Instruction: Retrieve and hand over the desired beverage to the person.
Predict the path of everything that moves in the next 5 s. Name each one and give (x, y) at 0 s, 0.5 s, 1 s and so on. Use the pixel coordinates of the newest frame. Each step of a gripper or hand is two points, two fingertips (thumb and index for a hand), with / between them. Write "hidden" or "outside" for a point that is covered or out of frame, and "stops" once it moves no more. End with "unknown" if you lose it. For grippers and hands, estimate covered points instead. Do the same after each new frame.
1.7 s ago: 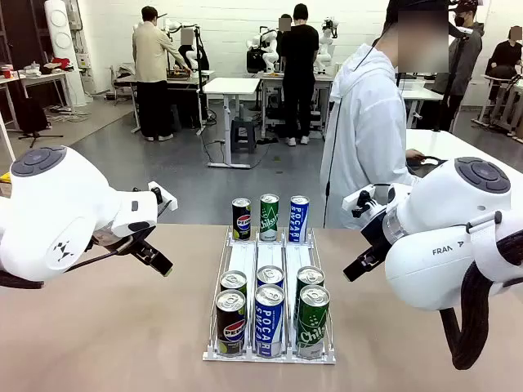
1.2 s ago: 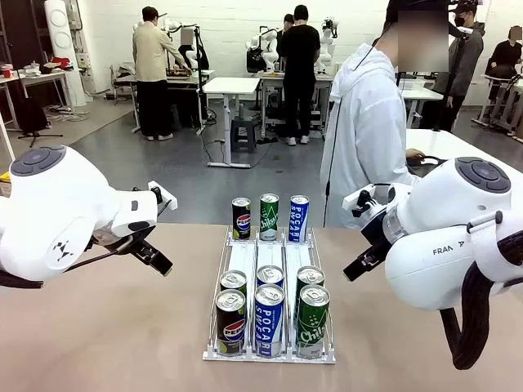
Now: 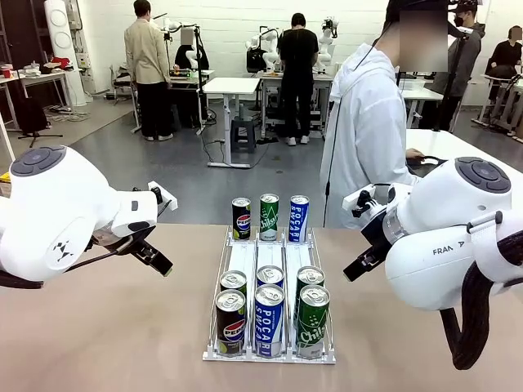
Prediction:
black serving tray: (452, 176) (452, 176) (452, 176) (452, 176) (450, 163) (417, 163) (383, 164) (351, 164) (322, 164) (292, 164) (273, 165)
hand on the left: outside outside (476, 194)/(470, 199) (475, 193)/(469, 198) (466, 176)/(459, 181) (405, 168)/(400, 174) (344, 160)/(341, 166) (296, 154)/(295, 160) (267, 150)/(268, 157) (238, 146)/(241, 153) (216, 146)/(220, 153)
hand on the right: (424, 156)/(419, 161) (424, 156)/(419, 161) (424, 156)/(419, 161) (426, 155)/(419, 161) (424, 142)/(418, 147) (418, 147)/(412, 153) (412, 151)/(406, 158) (400, 154)/(394, 162) (380, 155)/(374, 164) (361, 155)/(354, 166) (346, 155)/(339, 166)
robot's left gripper: (164, 271)/(138, 252) (152, 209)/(124, 186) (135, 154)/(103, 128) (126, 167)/(112, 153) (9, 131)/(17, 144) outside stops
robot's right gripper: (375, 259)/(348, 277) (388, 208)/(358, 229) (425, 139)/(386, 167) (426, 166)/(401, 180) outside outside outside stops

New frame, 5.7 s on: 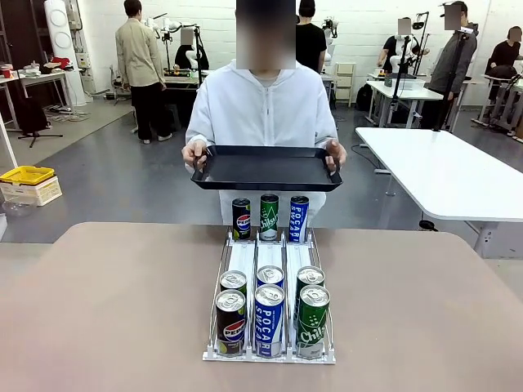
blue Pocari Sweat can: (298, 220) (298, 220) (298, 220) (298, 220) (298, 220) (298, 220) (298, 217) (301, 175) (304, 150) (304, 144) (299, 186)
hand on the left: (199, 153)/(203, 159) (194, 159)/(199, 165) (195, 155)/(200, 161) (207, 149)/(206, 157) (212, 157)/(213, 165) (212, 161)/(215, 169) stops
hand on the right: (335, 154)/(330, 163) (330, 158)/(325, 167) (328, 153)/(324, 163) (327, 150)/(326, 160) (328, 158)/(333, 169) (295, 187)/(319, 200) (289, 195)/(312, 206) (292, 152)/(314, 165) (294, 126)/(317, 138) (295, 120)/(318, 132) (290, 165)/(312, 176)

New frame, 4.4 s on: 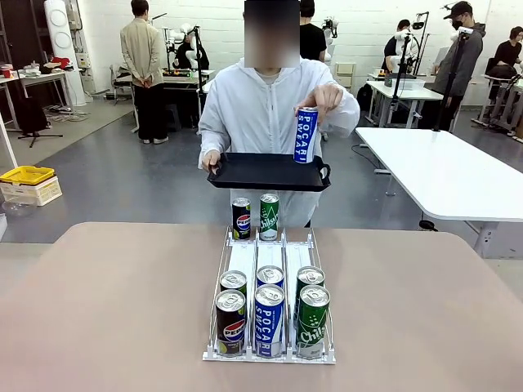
blue Pocari Sweat can: (306, 136) (299, 179) (297, 216) stops
hand on the right: (296, 111)/(319, 122) (290, 158)/(313, 169) (288, 194)/(311, 204) (306, 180)/(319, 192) (324, 167)/(327, 180) (325, 167)/(328, 179) (326, 165)/(330, 178) (331, 160)/(336, 176) stops
robot's left gripper: outside outside outside outside outside (99, 196)/(90, 194) (215, 243)/(173, 237) (254, 268)/(208, 256) (262, 262)/(218, 249) (261, 264)/(217, 250) (275, 269)/(227, 258)

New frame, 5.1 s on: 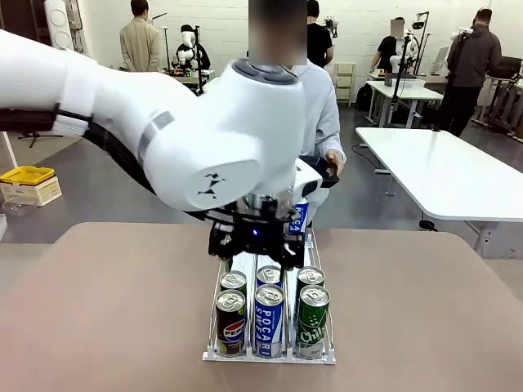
blue Pocari Sweat can: (269, 321) (269, 321) (269, 321) (269, 321) (269, 321) (269, 321) (269, 321) (268, 320) (268, 320) (263, 279) (256, 227)
blue Pocari Sweat can: (270, 299) (270, 299) (270, 299) (270, 299) (270, 299) (270, 299) (270, 299) (270, 299) (270, 299) (269, 309) (269, 321)
robot's left gripper: (278, 276)/(229, 267) (288, 285)/(239, 283) (299, 300)/(250, 295) (296, 298)/(247, 293) (294, 295)/(245, 289) (289, 299)/(241, 294) (282, 304)/(247, 299) (272, 302)/(259, 301) (280, 302)/(251, 298) (279, 287)/(249, 283) (271, 203)/(238, 201)

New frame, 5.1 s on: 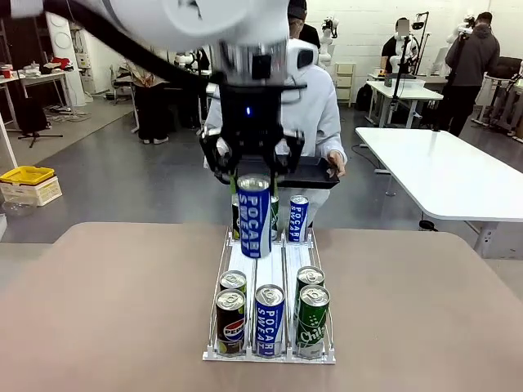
black serving tray: (277, 171) (276, 168) (269, 158) (262, 185) (262, 193) (265, 192) (269, 194) stops
blue Pocari Sweat can: (255, 216) (263, 175) (276, 163) (276, 167) (276, 167) (276, 167) (276, 167) (275, 168) (258, 162) (243, 158) (233, 161)
hand on the left: outside (217, 157)/(221, 166) (212, 140)/(207, 155) (198, 165)/(188, 185) (194, 173)/(185, 194) (195, 173)/(186, 193) (199, 175)/(190, 194) (201, 174)/(193, 192) (199, 173)/(194, 192) (194, 172)/(194, 191) (193, 171)/(193, 189)
hand on the right: (333, 158)/(337, 174) (333, 158)/(332, 171) (337, 142)/(333, 158) (344, 167)/(339, 189) (343, 172)/(340, 195) (345, 171)/(342, 194) (348, 174)/(346, 198) (351, 174)/(349, 197) stops
robot's left gripper: (270, 188)/(236, 186) (280, 147)/(246, 147) (291, 137)/(258, 136) (291, 140)/(258, 139) (292, 140)/(259, 140) (292, 140)/(259, 139) (292, 140)/(259, 140) (292, 141)/(259, 140) (268, 135)/(239, 135) (252, 136)/(227, 138) (241, 138)/(217, 140)

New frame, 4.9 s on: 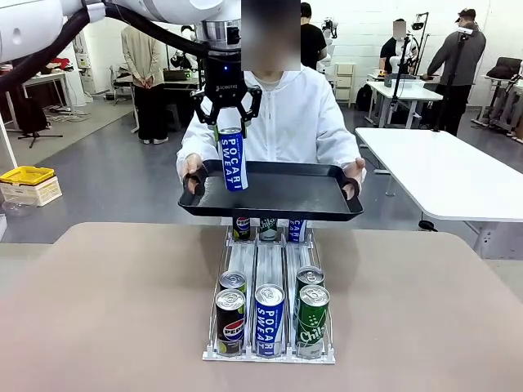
black serving tray: (270, 191) (270, 191) (270, 191) (270, 187) (270, 183) (270, 162) (268, 152) (265, 167) (266, 174) stops
blue Pocari Sweat can: (233, 159) (231, 168) (230, 174) (231, 171) (231, 167) (233, 146) (237, 138) (236, 155) (238, 163) stops
hand on the left: (193, 171)/(193, 189) (193, 171)/(194, 189) (194, 171)/(195, 189) (194, 167)/(195, 185) (194, 163)/(195, 180) (199, 144)/(199, 159) (205, 138)/(207, 150) (207, 156)/(210, 165) (210, 165)/(212, 173) stops
hand on the right: (351, 171)/(349, 194) (350, 170)/(348, 193) (349, 170)/(348, 193) (348, 167)/(347, 190) (347, 163)/(346, 186) (341, 145)/(341, 164) (328, 139)/(330, 154) (315, 156)/(323, 170) (310, 164)/(321, 176) (315, 165)/(327, 179) (299, 150)/(303, 155)
robot's left gripper: (242, 137)/(218, 139) (241, 147)/(216, 147) (245, 150)/(211, 150) (246, 148)/(207, 147) (251, 143)/(210, 142) (246, 133)/(199, 129) (206, 153)/(161, 150) (203, 156)/(159, 155) (204, 156)/(160, 155) (180, 142)/(143, 140) (72, 127)/(53, 131)

